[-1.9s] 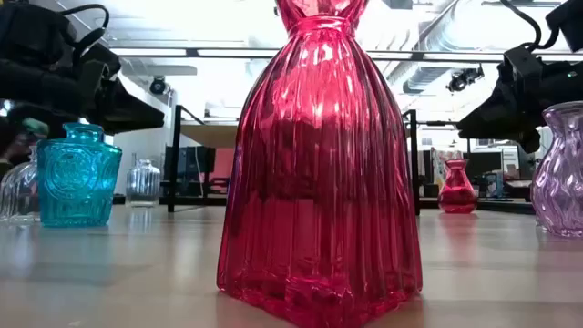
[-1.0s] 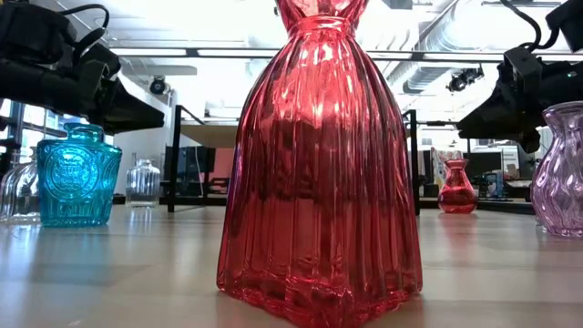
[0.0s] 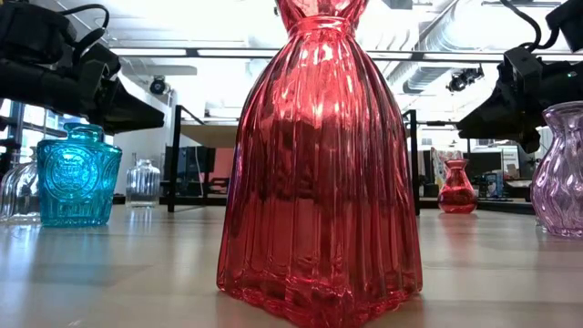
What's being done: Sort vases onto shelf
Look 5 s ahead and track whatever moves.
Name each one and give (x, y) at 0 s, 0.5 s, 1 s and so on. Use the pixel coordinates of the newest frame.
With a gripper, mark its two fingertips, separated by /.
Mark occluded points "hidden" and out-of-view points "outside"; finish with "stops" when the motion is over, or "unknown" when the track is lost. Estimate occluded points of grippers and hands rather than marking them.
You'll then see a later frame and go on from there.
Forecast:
robot's right gripper: (456, 128)/(458, 135) (456, 128)/(458, 135) (456, 128)/(458, 135) (456, 128)/(458, 135) (456, 129)/(458, 135) (456, 128)/(458, 135) (456, 128)/(458, 135) (456, 128)/(458, 135) (456, 129)/(458, 135) (453, 123)/(455, 129) (444, 76)/(445, 86)

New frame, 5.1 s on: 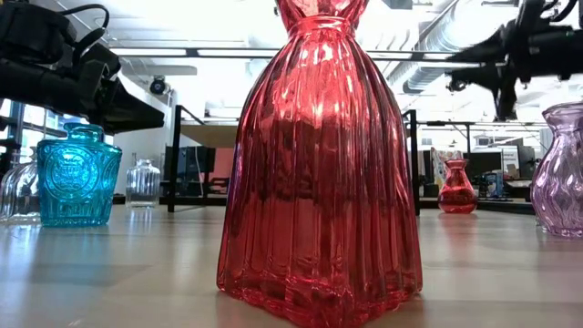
robot's right gripper: (445, 57)/(444, 68) (442, 14)/(440, 25) (399, 0)/(400, 10) (368, 27)/(372, 35) (346, 77)/(351, 84) (333, 103)/(338, 111) (325, 109)/(330, 116) (322, 120)/(327, 127) (323, 123)/(327, 129) (324, 125)/(325, 126) (333, 123)/(333, 123)

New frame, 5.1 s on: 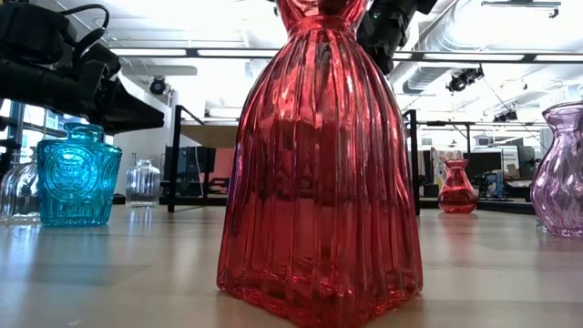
robot's right gripper: (335, 118)/(335, 118) (343, 70)/(343, 70) (354, 45)/(354, 45) (369, 63)/(369, 63) (364, 78)/(364, 78) (365, 86)/(366, 86) (359, 90)/(359, 90) (358, 90)/(359, 91) (357, 90)/(362, 93) (356, 90)/(361, 93) (359, 82)/(364, 85)

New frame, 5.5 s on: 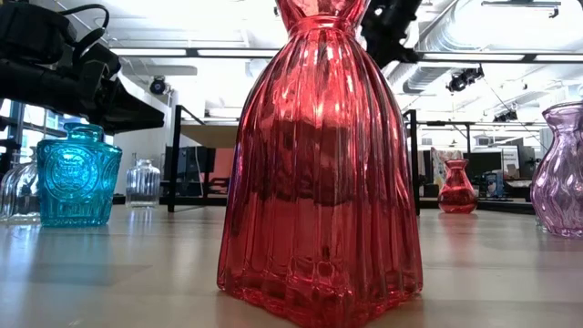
robot's left gripper: (166, 123)/(166, 117) (166, 123)/(166, 117) (166, 123)/(166, 117) (166, 122)/(166, 117) (166, 121)/(167, 114) (167, 115)/(169, 107) (167, 112)/(170, 102) (168, 59)/(161, 39) (166, 52)/(162, 33) (149, 91)/(147, 69) (124, 117)/(122, 95)
robot's right gripper: (364, 69)/(368, 73) (370, 39)/(373, 44) (357, 24)/(357, 30) (403, 63)/(403, 71) (437, 66)/(435, 75) (443, 65)/(439, 73) stops

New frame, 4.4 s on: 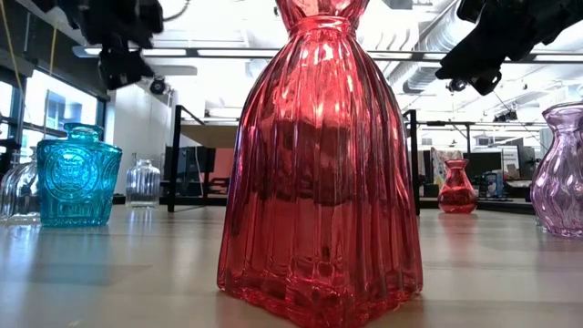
blue glass vase: (79, 177) (79, 177) (79, 177) (79, 177) (80, 177) (85, 176) (90, 176) (93, 175) (99, 165) (125, 122) (163, 82)
robot's left gripper: (154, 78)/(152, 56) (129, 114)/(128, 92) (104, 133)/(103, 116) (94, 135)/(91, 118) (90, 149)/(86, 135) (101, 156)/(99, 145) (103, 155)/(103, 152) (101, 157)/(101, 156) (102, 155)/(102, 154) (128, 112)/(128, 111) (164, 57)/(163, 57)

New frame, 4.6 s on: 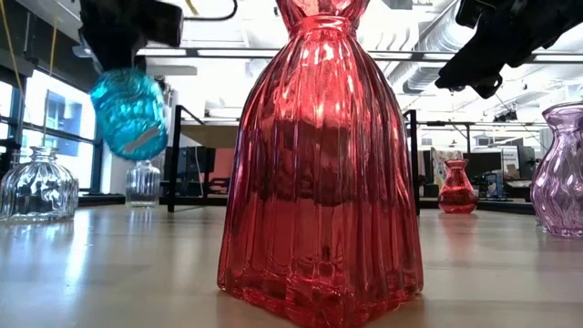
blue glass vase: (130, 113) (171, 74) (208, 42) (228, 42) (235, 62) (232, 90) (231, 105) (229, 108) stops
robot's left gripper: (134, 102)/(134, 101) (171, 50)/(171, 49) (198, 33)/(198, 33) (220, 25)/(220, 25) (228, 43)/(228, 44) (229, 78)/(229, 78) (229, 91)/(229, 91) stops

